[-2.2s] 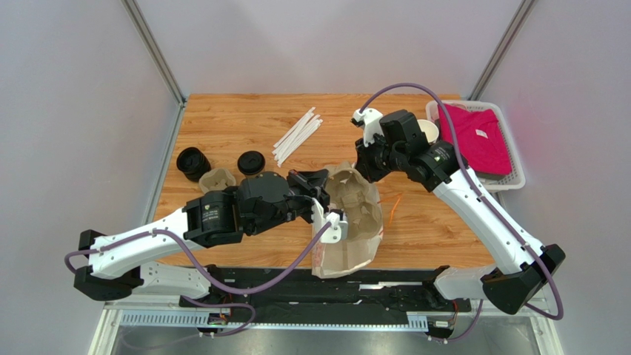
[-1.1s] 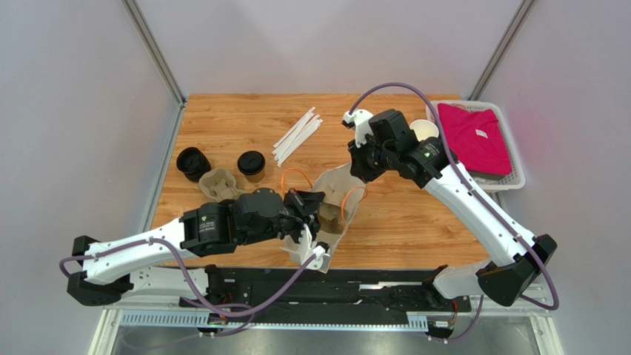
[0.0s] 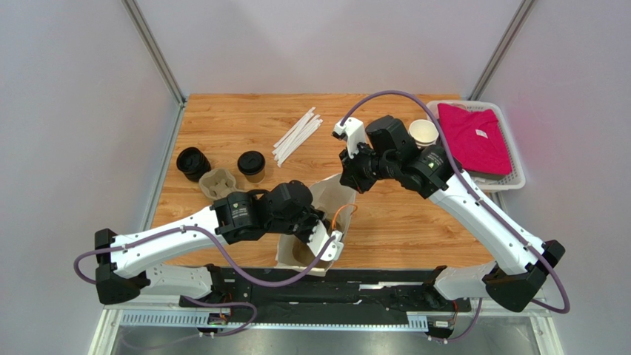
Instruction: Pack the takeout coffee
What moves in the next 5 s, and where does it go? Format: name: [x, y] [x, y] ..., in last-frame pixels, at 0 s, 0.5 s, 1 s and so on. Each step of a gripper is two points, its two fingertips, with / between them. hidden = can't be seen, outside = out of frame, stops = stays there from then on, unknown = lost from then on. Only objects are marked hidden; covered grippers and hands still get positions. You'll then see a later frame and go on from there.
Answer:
paper bag with orange handles: [317, 225] [316, 225] [315, 226] [318, 228] [321, 231] [320, 235] [321, 226] [325, 225] [332, 231] [332, 226] [333, 224]
brown pulp cup carrier: [315, 235] [314, 235] [315, 237] [314, 237] [318, 238] [319, 235] [317, 230] [319, 227] [323, 227] [325, 227] [329, 227]
robot's left gripper: [322, 216]/[322, 216] [324, 209]/[321, 215] [323, 201]/[317, 217] [326, 217]/[320, 232] [332, 225]/[325, 239] [331, 223]/[324, 239] [329, 194]/[321, 223] [310, 183]/[311, 216] [274, 161]/[290, 193] [283, 146]/[300, 165] [269, 130]/[289, 141]
robot's right gripper: [342, 181]/[342, 181] [341, 183]/[341, 183] [341, 183]/[341, 183] [340, 184]/[340, 184] [340, 185]/[340, 185] [341, 189]/[341, 189] [349, 180]/[349, 180] [350, 178]/[350, 178] [352, 181]/[352, 181] [358, 182]/[358, 182] [373, 189]/[373, 189]

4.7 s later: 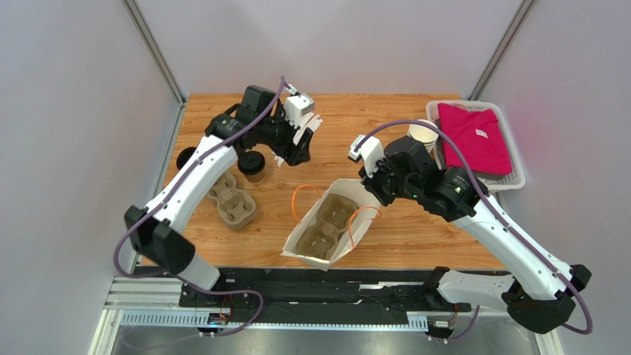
brown coffee cup with black lid: [252, 166] [252, 166] [252, 166] [252, 166] [252, 166] [251, 166] [251, 165] [251, 165] [251, 161] [267, 123] [314, 162]
robot's left gripper: [293, 142]/[309, 158] [242, 134]/[265, 141] [236, 158]/[259, 163] [236, 156]/[259, 162] [236, 158]/[259, 163] [238, 159]/[260, 164] [239, 157]/[260, 162] [239, 157]/[260, 162] [240, 157]/[260, 163] [248, 108]/[269, 127] [298, 140]/[303, 181]

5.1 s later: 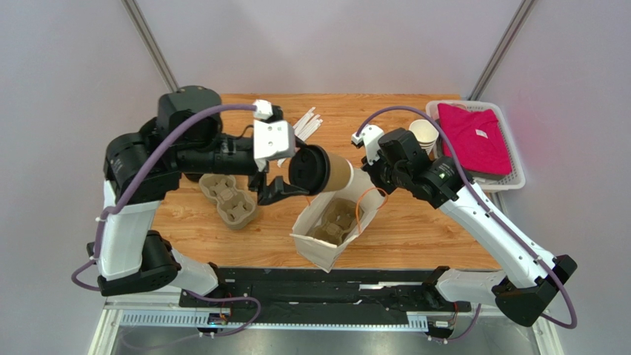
paper bag with orange handles: [336, 218] [332, 226] [323, 238] [324, 237] [327, 235] [329, 232] [331, 231] [332, 232] [331, 232] [328, 231] [323, 231]
brown pulp cup carrier: [332, 224] [326, 231] [322, 233] [324, 236] [326, 234] [329, 235] [334, 239] [335, 239] [333, 238] [329, 237] [326, 237]
brown coffee cup with black lid: [321, 171] [334, 212] [324, 223] [322, 225] [323, 224] [321, 221] [317, 218] [318, 219] [318, 221] [316, 226] [313, 229]
robot's left gripper: [306, 148]/[309, 189] [328, 190]/[328, 223] [328, 205]/[326, 235] [328, 204]/[323, 235] [328, 209]/[322, 239] [318, 200]/[318, 231] [313, 201]/[317, 229] [314, 202]/[319, 230] [314, 205]/[319, 232] [313, 209]/[319, 235] [310, 212]/[314, 239]
robot's right gripper: [373, 180]/[373, 180] [367, 183]/[367, 183] [367, 205]/[367, 204] [362, 201]/[379, 180] [336, 188]/[345, 169] [347, 190]/[347, 190] [356, 202]/[356, 202] [356, 196]/[358, 191] [343, 224]/[343, 223] [336, 263]/[335, 260] [361, 219]/[372, 187]

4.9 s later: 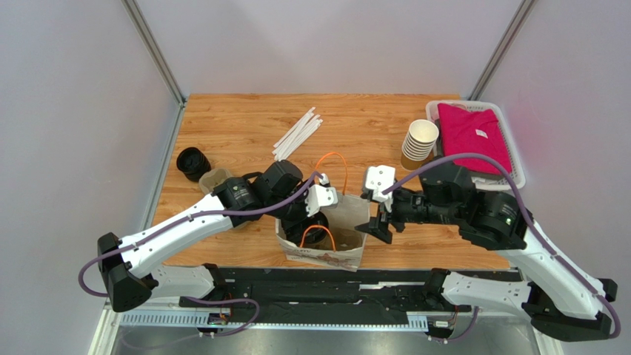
paper bag with orange handles: [322, 231] [323, 231] [322, 223] [316, 223] [311, 225] stops
brown pulp cup carrier: [326, 237] [327, 237] [328, 226] [323, 225] [318, 225] [317, 218] [317, 216] [316, 220] [315, 225] stops
brown coffee cup with black lid: [313, 229] [313, 231] [310, 227] [303, 223] [300, 220] [302, 219] [304, 219] [303, 218] stops
robot's left gripper: [309, 212]/[314, 239] [312, 214]/[314, 242] [309, 212]/[311, 240] [303, 208]/[306, 237] [299, 206]/[301, 234] [299, 208]/[300, 235] [304, 210]/[302, 236] [308, 204]/[307, 231] [300, 198]/[301, 225] stops
robot's right gripper: [356, 227]/[361, 198] [350, 207]/[363, 182] [343, 192]/[343, 192] [339, 206]/[339, 206] [337, 202]/[337, 202] [335, 204]/[335, 204] [333, 203]/[333, 203] [332, 208]/[332, 208] [331, 210]/[331, 210] [333, 211]/[333, 211] [336, 213]/[336, 213]

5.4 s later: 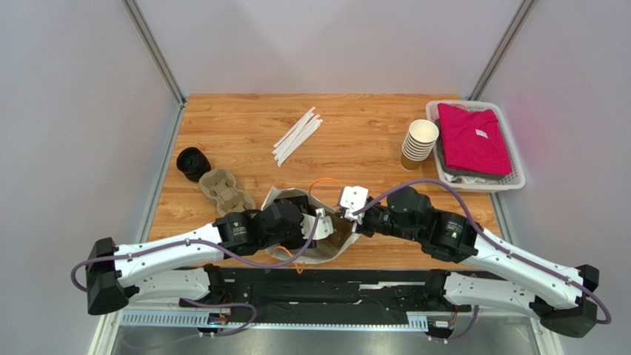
paper bag with orange handles: [310, 226] [308, 225] [304, 223] [304, 223] [311, 218] [318, 214] [323, 209] [324, 208] [322, 210] stops
brown pulp cup carrier: [317, 227] [315, 226] [311, 224] [309, 224] [313, 222] [320, 218] [323, 214] [324, 212] [323, 214] stops
brown coffee cup with black lid: [299, 215] [297, 215] [295, 215] [294, 216] [297, 216] [304, 212] [309, 209] [311, 208] [309, 211] stops
robot's left gripper: [295, 204]/[301, 231] [294, 199]/[299, 226] [291, 200]/[297, 227] [289, 209]/[295, 235] [295, 206]/[300, 231] [301, 203]/[306, 228] [306, 200]/[310, 225] [307, 197]/[311, 222] [304, 198]/[308, 224] [304, 199]/[308, 227] [303, 194]/[309, 222]
robot's right gripper: [336, 214]/[336, 214] [335, 213]/[335, 213] [332, 212]/[332, 212] [331, 209]/[331, 209] [336, 197]/[336, 197] [342, 192]/[342, 192] [346, 188]/[346, 188] stops

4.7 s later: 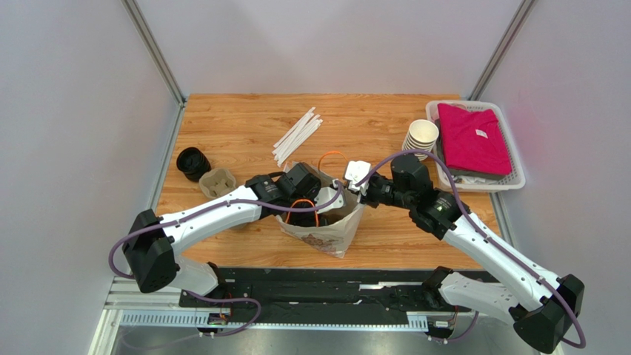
paper bag with orange handles: [319, 210] [319, 213] [318, 215] [319, 213] [321, 208] [324, 202] [341, 189] [351, 186] [360, 182] stops
brown pulp cup carrier: [320, 215] [320, 218] [319, 219] [319, 217] [321, 214] [322, 211] hidden hidden [356, 190] stops
brown coffee cup with black lid: [307, 212] [306, 215] [304, 217] [305, 215] [306, 210] [309, 203] [325, 190] [334, 185] [343, 181] stops
robot's left gripper: [303, 199]/[308, 226] [303, 193]/[309, 221] [303, 195]/[309, 225] [306, 188]/[313, 218] [302, 178]/[313, 207] [284, 129]/[305, 154] [274, 117]/[290, 125] [282, 125]/[290, 129] [290, 129]/[296, 132] [296, 133]/[301, 136] [297, 137]/[299, 138]
robot's right gripper: [345, 187]/[345, 187] [343, 187]/[343, 187] [343, 187]/[343, 187] [343, 187]/[343, 187] [343, 186]/[343, 186] [353, 179]/[353, 179] [373, 168]/[373, 168] [385, 169]/[385, 169] stops

